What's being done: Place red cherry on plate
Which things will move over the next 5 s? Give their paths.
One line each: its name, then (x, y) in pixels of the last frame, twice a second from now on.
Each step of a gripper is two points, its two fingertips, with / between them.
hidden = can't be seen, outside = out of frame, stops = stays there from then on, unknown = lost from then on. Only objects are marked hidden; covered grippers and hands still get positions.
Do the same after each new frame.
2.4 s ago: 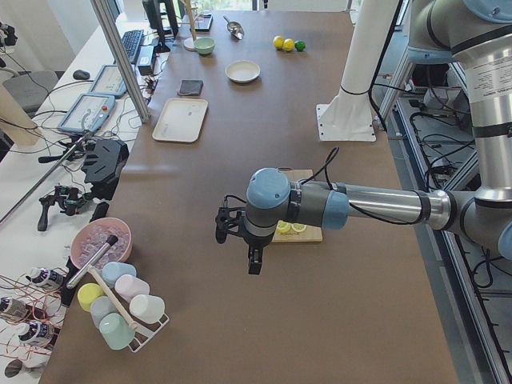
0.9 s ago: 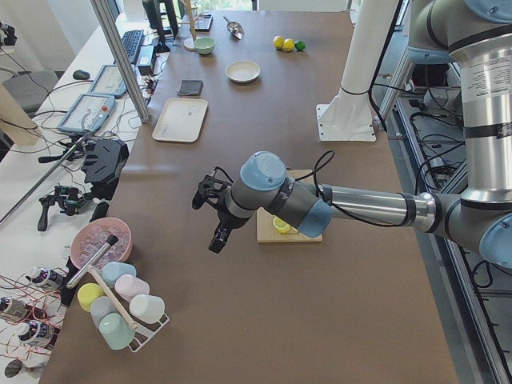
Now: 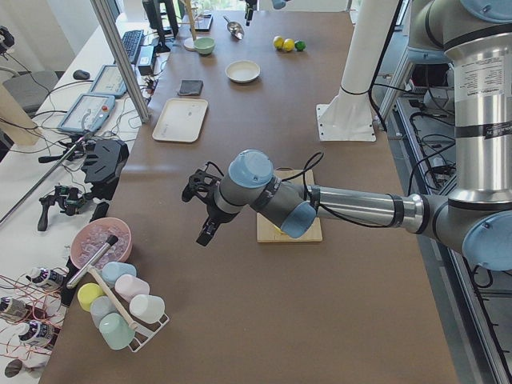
cream round plate: (242, 71) (242, 71) (242, 77) (242, 86) (245, 95) (253, 107) (258, 117) (260, 122) stops
robot's left gripper: (201, 240)/(215, 215) (201, 238)/(215, 214) (201, 238)/(216, 214) (201, 238)/(216, 214) (200, 238)/(215, 214) (200, 238)/(214, 214) (200, 239)/(215, 214) (205, 233)/(217, 207) (226, 206)/(232, 181) (247, 189)/(252, 168) (266, 192)/(271, 175)
robot's right gripper: (248, 37)/(247, 31) (249, 64)/(251, 59) (250, 73)/(251, 69) (248, 76)/(249, 75) (249, 86)/(250, 86) (261, 100)/(261, 99) (264, 108)/(265, 107) (250, 95)/(252, 88) (234, 55)/(236, 47) (237, 27)/(235, 20) (241, 19)/(239, 13)

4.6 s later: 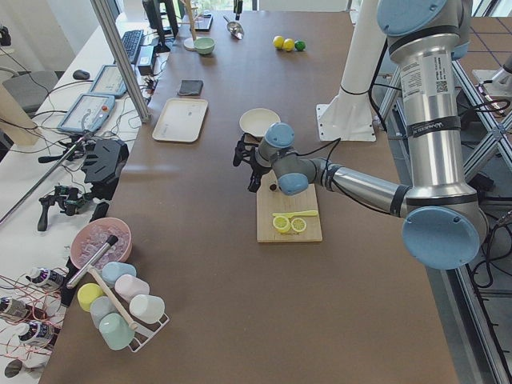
dark red cherry pair: (277, 188) (277, 188) (277, 188) (275, 181) (269, 159) (262, 135) (255, 118) hidden hidden hidden hidden
robot's left gripper: (251, 189)/(255, 169) (269, 192)/(273, 175) (279, 192)/(283, 181) (282, 190)/(282, 188) (279, 171)/(279, 169) (266, 138)/(267, 136) (261, 116)/(261, 111) (255, 128)/(256, 111) (231, 162)/(236, 145) (217, 221)/(230, 200) (233, 273)/(243, 246)
robot's right gripper: (238, 24)/(236, 17) (242, 19)/(239, 13) (242, 19)/(240, 12) (243, 18)/(241, 12) (249, 14)/(249, 8) (255, 13)/(254, 6) stops

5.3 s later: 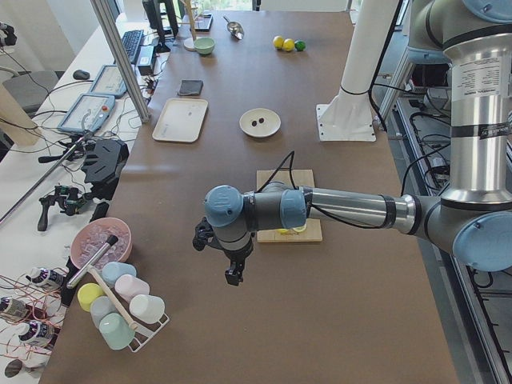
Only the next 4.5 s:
robot's left gripper: (240, 279)/(249, 251) (245, 290)/(255, 260) (244, 295)/(253, 263) (243, 295)/(252, 262) stops

